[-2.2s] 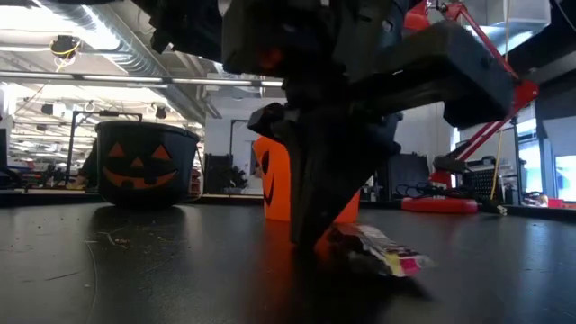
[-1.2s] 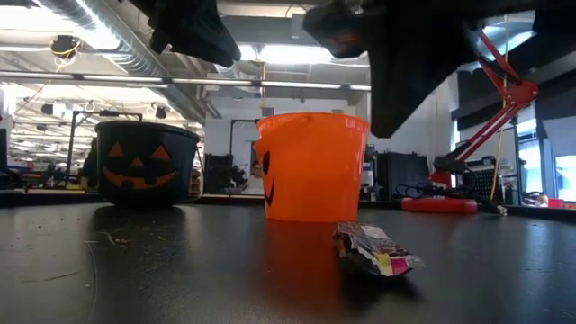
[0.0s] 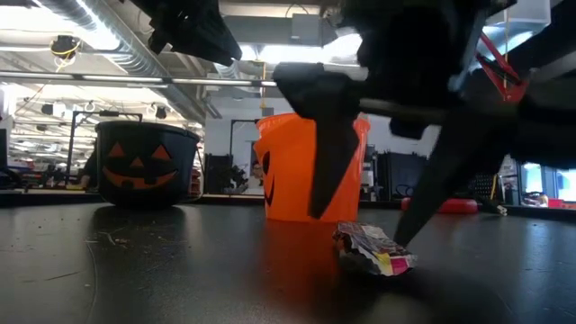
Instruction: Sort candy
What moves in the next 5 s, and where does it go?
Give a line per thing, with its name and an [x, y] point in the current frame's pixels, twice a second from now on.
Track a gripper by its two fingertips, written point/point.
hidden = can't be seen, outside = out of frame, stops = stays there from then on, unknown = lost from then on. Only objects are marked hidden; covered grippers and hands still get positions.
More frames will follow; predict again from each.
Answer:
dark printed candy packet: [373, 248] [346, 202] [318, 155] [302, 120] [302, 104] [302, 88] [303, 85] [304, 83] [304, 80] [309, 70] [311, 61]
left gripper: [231, 66]/[241, 59] [232, 65]/[242, 57] [232, 65]/[243, 55] [240, 66]/[252, 54] [260, 70]/[273, 52] [279, 73]/[293, 51] outside outside outside [312, 75]/[306, 56] [310, 73]/[304, 55]
right gripper: [315, 219]/[399, 247] [317, 185]/[372, 205] [320, 152]/[346, 163] [320, 125]/[329, 130] [318, 106]/[326, 110] [315, 87]/[322, 91] [318, 87]/[326, 91] [321, 86]/[329, 90] [324, 86]/[332, 90] [327, 71]/[335, 75] [326, 62]/[336, 66]

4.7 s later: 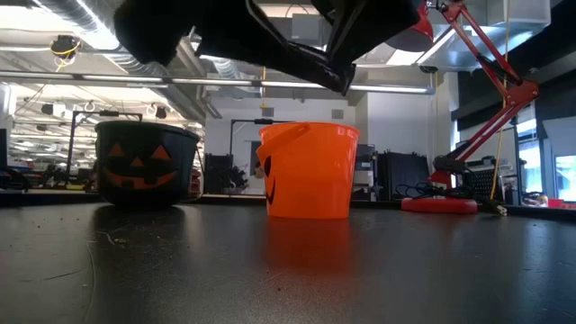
dark printed candy packet: [311, 66] [311, 59] [313, 61] [253, 50] [165, 81] [139, 112] hidden hidden hidden hidden hidden
left gripper: [312, 75]/[306, 56] [308, 71]/[303, 54] [307, 74]/[304, 59] [248, 59]/[245, 47] [162, 79]/[167, 73] [141, 80]/[151, 80] [159, 52]/[168, 43] [66, 100]/[78, 97] outside outside outside
right gripper: [328, 66]/[337, 69] [326, 59]/[336, 64] [337, 63]/[347, 72] [358, 7]/[373, 13] [404, 15]/[410, 20] [415, 23]/[420, 28] [416, 21]/[421, 26] [422, 10]/[427, 14] outside outside outside

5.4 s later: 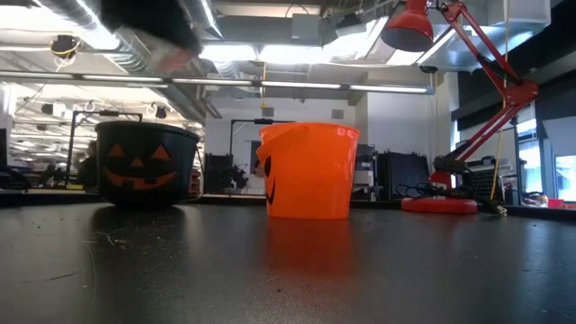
reddish wrapped candy: [169, 57] [260, 46] [314, 40] hidden hidden hidden hidden hidden hidden hidden hidden
left gripper: [193, 56]/[200, 49] [274, 41]/[279, 35] [315, 43]/[322, 33] [301, 64]/[314, 47] outside outside outside outside [134, 84]/[138, 76] [155, 101]/[162, 96] [166, 155]/[177, 149]

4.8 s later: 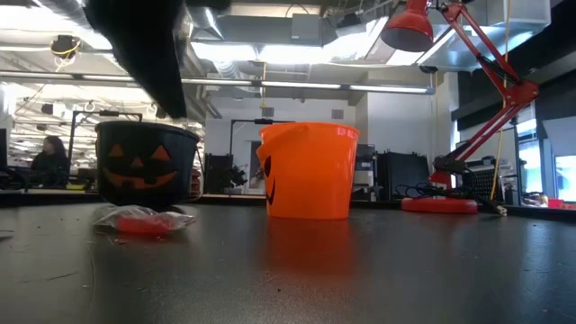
red candy in clear wrapper: [143, 221] [144, 221] [148, 218] [237, 130] [338, 32] [347, 28] [367, 121] [410, 210] stops
left gripper: [176, 119]/[186, 116] [151, 210]/[164, 198] [157, 221]/[164, 214] [242, 133]/[248, 126] [334, 35]/[340, 29] [341, 36]/[347, 30] [337, 40]/[342, 25] outside outside outside outside
right gripper: outside outside outside outside outside outside outside outside [435, 65]/[442, 69] [417, 129]/[426, 131] [413, 174]/[423, 176]

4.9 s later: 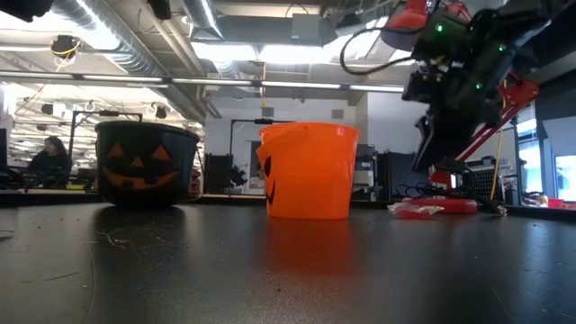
red candy in clear wrapper: [414, 210] [414, 210] [411, 210] [396, 166] [372, 106] hidden hidden hidden hidden hidden hidden
left gripper: outside outside outside outside outside outside outside [190, 60]/[196, 52] [109, 129]/[113, 113] [0, 221]/[2, 193] outside
right gripper: [412, 169]/[422, 171] [417, 192]/[428, 195] [418, 212]/[425, 220] [400, 167]/[406, 173] [375, 109]/[380, 114] outside outside outside outside outside outside

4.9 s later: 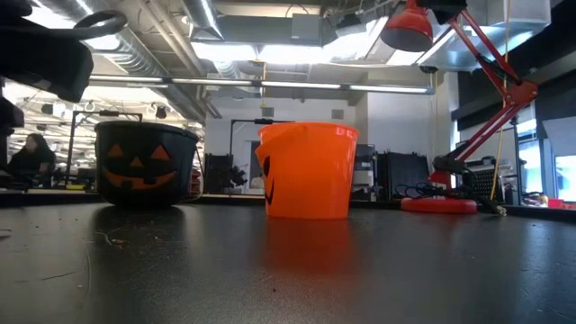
small brown wrapped candy: [2, 233] [3, 229] [59, 177] [181, 41] [180, 45] [184, 71] [204, 121] [245, 83] [187, 69] hidden hidden
left gripper: outside outside [70, 184]/[83, 176] [190, 46]/[197, 39] [187, 49]/[194, 42] [189, 74]/[196, 66] [209, 122]/[215, 116] [248, 78]/[254, 70] [186, 70]/[193, 63] [172, 82]/[183, 72] [170, 57]/[172, 27]

